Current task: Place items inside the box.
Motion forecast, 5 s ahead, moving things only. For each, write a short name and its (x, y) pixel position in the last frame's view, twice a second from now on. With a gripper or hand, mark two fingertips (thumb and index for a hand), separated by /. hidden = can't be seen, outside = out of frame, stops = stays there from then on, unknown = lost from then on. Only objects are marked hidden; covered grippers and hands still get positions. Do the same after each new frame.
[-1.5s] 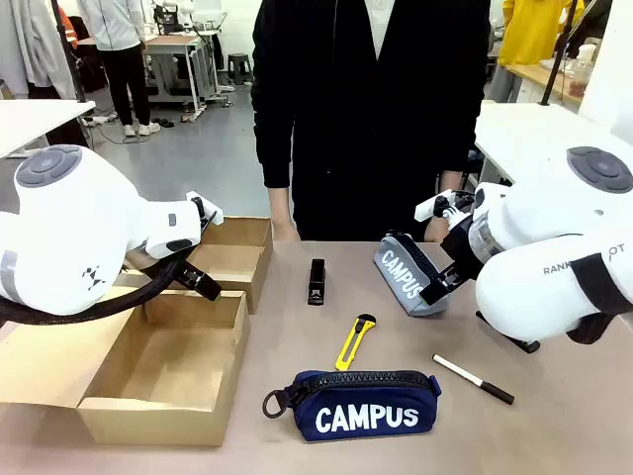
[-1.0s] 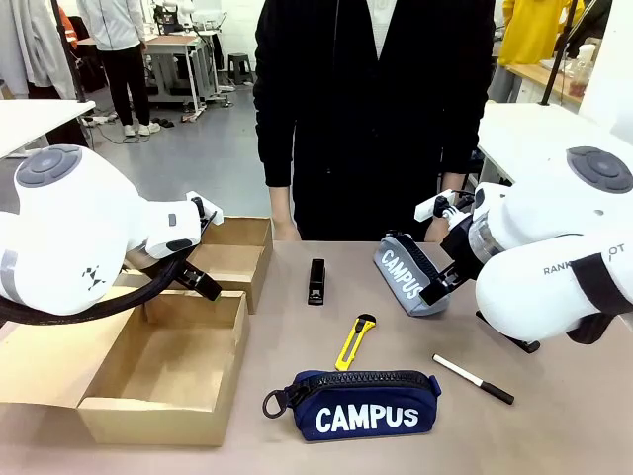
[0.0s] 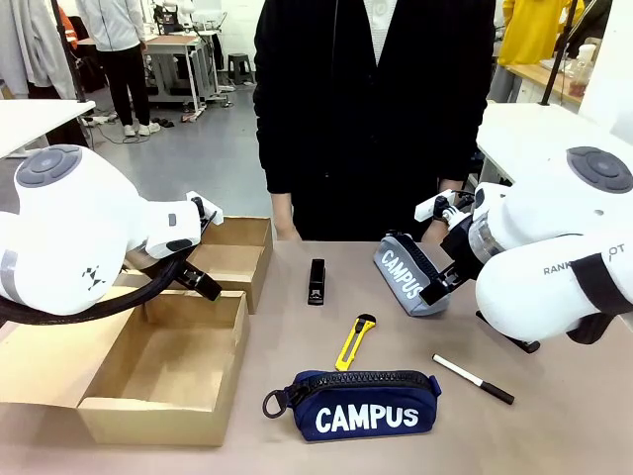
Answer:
large black stapler: (509, 325) (509, 325) (509, 325) (509, 325) (509, 325) (509, 325) (509, 325) (495, 313) (423, 255) (351, 198) (225, 227)
hand on the left: (302, 248)/(294, 263) (301, 248)/(293, 264) (300, 248)/(292, 264) (299, 248)/(291, 264) (298, 248)/(290, 264) (297, 247)/(289, 263) (297, 247)/(289, 262) (299, 241)/(291, 256) (325, 222)/(319, 240) (350, 203)/(346, 224) (237, 233)/(212, 239)
hand on the right: (420, 244)/(426, 261) (418, 244)/(424, 261) (416, 244)/(422, 261) (414, 244)/(420, 261) (405, 233)/(409, 247) (401, 207)/(401, 215) (466, 258)/(489, 280) (472, 319)/(520, 335) (411, 260)/(435, 276) (349, 201)/(350, 216) (365, 181)/(356, 195)
robot's left gripper: (216, 299)/(183, 277) (233, 288)/(201, 268) (121, 214)/(99, 217) outside outside stops
robot's right gripper: (456, 275)/(423, 298) (461, 267)/(428, 288) outside/(604, 223) outside outside outside outside outside outside outside (563, 264)/(535, 263)

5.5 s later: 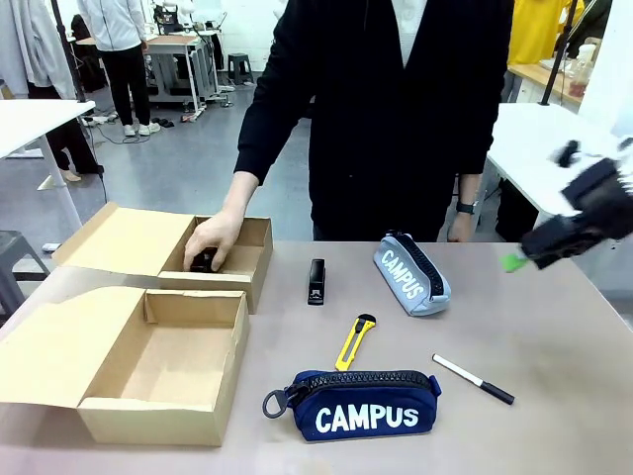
gray CAMPUS pencil case: (411, 274) (411, 274) (411, 274) (411, 274) (411, 274) (410, 274) (410, 274) (422, 271) (441, 269) (433, 282) (425, 295)
hand on the left: (215, 269)/(187, 270) (290, 239)/(278, 241) (294, 241)/(285, 253) (276, 243)/(267, 257) (271, 242)/(262, 257) (289, 235)/(281, 249) (317, 247)/(313, 262) (345, 299)/(337, 323) (357, 336)/(343, 362) (314, 309)/(302, 330) (272, 282)/(261, 298)
hand on the right: (448, 243)/(453, 258) outside outside outside outside outside outside outside (417, 237)/(422, 252) (415, 240)/(420, 256) (412, 244)/(419, 259)
robot's right gripper: (543, 266)/(512, 265) (463, 264)/(424, 264) (442, 255)/(406, 257) (441, 253)/(405, 257) (441, 260)/(405, 266) (427, 276)/(402, 281) (421, 274)/(406, 277) (419, 274)/(416, 275) (476, 268)/(474, 268) (604, 307)/(602, 306) (573, 305)/(571, 304)

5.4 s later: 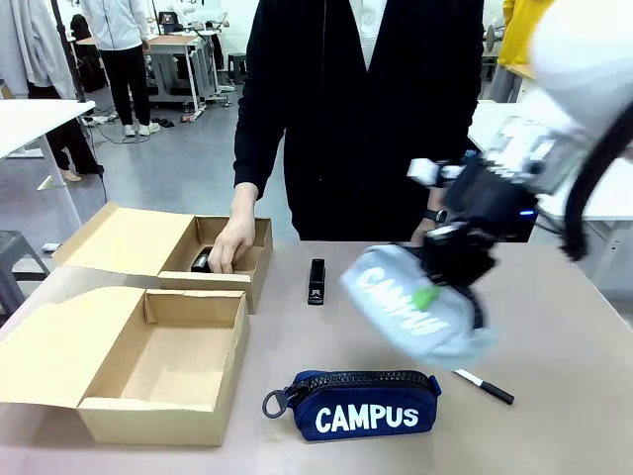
gray CAMPUS pencil case: (418, 305) (368, 315) (318, 325) (199, 319) (145, 337) (145, 355) (151, 361) (156, 364) (164, 360) (169, 357) (170, 356)
white pen with black cap: (474, 379) (474, 379) (474, 379) (474, 379) (474, 379) (473, 380) (473, 381) (462, 355) hidden hidden hidden
hand on the left: (238, 260)/(228, 273) (258, 250)/(247, 265) (278, 240)/(266, 256) outside outside outside outside outside (293, 222)/(283, 236) outside (267, 158)/(260, 172)
hand on the right: (410, 246)/(417, 262) outside outside (407, 243)/(412, 260) outside outside outside (442, 350)/(463, 375) (422, 296)/(433, 311) outside (419, 216)/(419, 229)
robot's right gripper: (423, 307)/(420, 306) (348, 330)/(345, 330) (330, 324)/(326, 323) (199, 320)/(194, 319) (169, 317)/(164, 316) (163, 341)/(159, 340) (170, 360)/(167, 359) (181, 361)/(155, 357) (187, 364)/(151, 357) (186, 354)/(128, 344) (236, 410)/(149, 417)

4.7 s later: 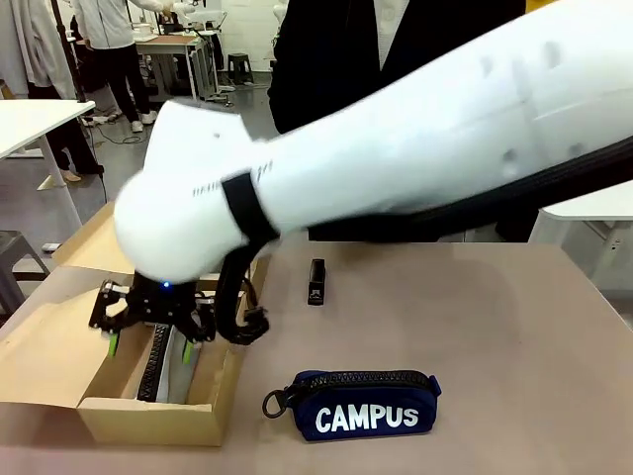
navy CAMPUS pencil case: (363, 405) (363, 405) (363, 405) (363, 405) (363, 405) (363, 405) (363, 405) (363, 405) (363, 405) (363, 405) (356, 329)
hand on the left: outside (267, 158)/(260, 172) (251, 212)/(247, 224) (247, 239)/(245, 252) (279, 193)/(274, 209) (272, 245)/(263, 260) (275, 245)/(265, 261) (308, 248)/(297, 266) (357, 267)/(350, 287) (387, 341)/(387, 398) (352, 297)/(354, 320)
hand on the right: outside (419, 216)/(419, 229) (423, 232)/(426, 247) (423, 244)/(428, 261) (409, 243)/(415, 261) (402, 242)/(408, 259) (407, 243)/(412, 260) (417, 242)/(423, 259) (437, 238)/(443, 254) stops
robot's right gripper: (182, 358)/(116, 350) (313, 409)/(228, 412) (461, 329)/(421, 271) (566, 254)/(570, 191) (568, 324)/(567, 272) (574, 303)/(577, 248) (573, 304)/(576, 249) (560, 306)/(559, 253) (461, 281)/(427, 250) (631, 306)/(627, 259) (623, 310)/(618, 265)

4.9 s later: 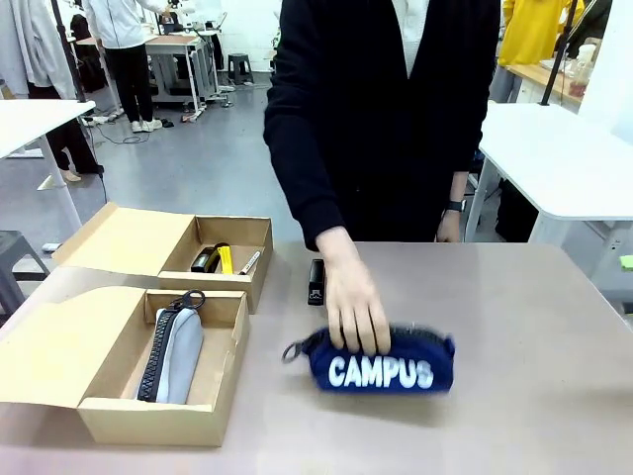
small black stapler: (316, 282) (316, 282) (316, 282) (316, 282) (316, 282) (316, 282) (316, 282) (316, 282) (317, 282) (318, 283) (334, 290)
navy CAMPUS pencil case: (379, 359) (267, 207) (223, 231) (228, 240) (234, 249) (238, 256) stops
hand on the left: (374, 331)/(384, 352) (265, 165)/(236, 192) (233, 219)/(211, 209) (239, 231)/(213, 230) (244, 243)/(216, 252) (254, 240)/(230, 254) (276, 218)/(268, 227) (279, 244)/(270, 259) (278, 247)/(268, 261) (280, 244)/(270, 260) (288, 243)/(278, 259)
hand on the right: (437, 241)/(443, 256) (432, 244)/(437, 262) outside outside outside (416, 244)/(422, 261) (406, 243)/(412, 260) (400, 243)/(407, 259) (402, 243)/(409, 259) stops
robot's right gripper: (629, 310)/(626, 265) (593, 307)/(584, 266) (433, 284)/(394, 261) (388, 300)/(344, 291) (380, 307)/(332, 308) (340, 276)/(295, 279) (330, 277)/(289, 281) (335, 276)/(295, 278) (333, 284)/(304, 284) (326, 287)/(311, 288) (332, 289)/(316, 289)

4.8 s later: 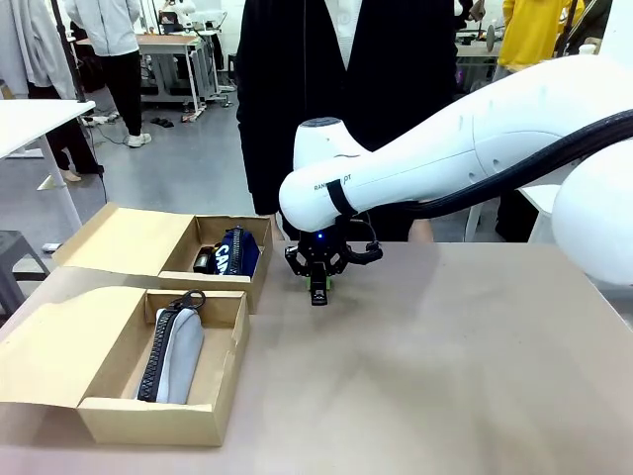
small black stapler: (318, 283) (356, 301) (434, 356) (405, 354) (325, 393) (397, 387) (463, 373) (439, 367) (377, 362) (303, 359) (228, 356)
cardboard box with hinged lid: (178, 255) (178, 255) (178, 255) (178, 255) (204, 247) (214, 254) (217, 261) stops
hand on the left: (284, 243)/(274, 260) (294, 241)/(285, 257) (253, 204)/(235, 219) (188, 184)/(186, 200) (188, 163)/(200, 177) (236, 191)/(237, 203) (267, 207)/(260, 218) (272, 214)/(266, 226) (285, 241)/(276, 256) outside outside
hand on the right: (408, 243)/(415, 260) (405, 241)/(411, 259) (252, 212)/(249, 228) (132, 228)/(129, 262) (160, 195)/(138, 240) (214, 231)/(212, 260) (260, 253)/(272, 269) (324, 237)/(331, 249) (387, 238)/(395, 248) outside outside
robot's right gripper: (326, 288)/(311, 288) (366, 309)/(346, 309) (450, 370)/(433, 366) (423, 362)/(400, 355) (313, 411)/(286, 409) (371, 368)/(347, 359) (473, 375)/(450, 363) (459, 382)/(437, 369) (315, 352)/(293, 338) (185, 354)/(163, 344) (188, 363)/(166, 355)

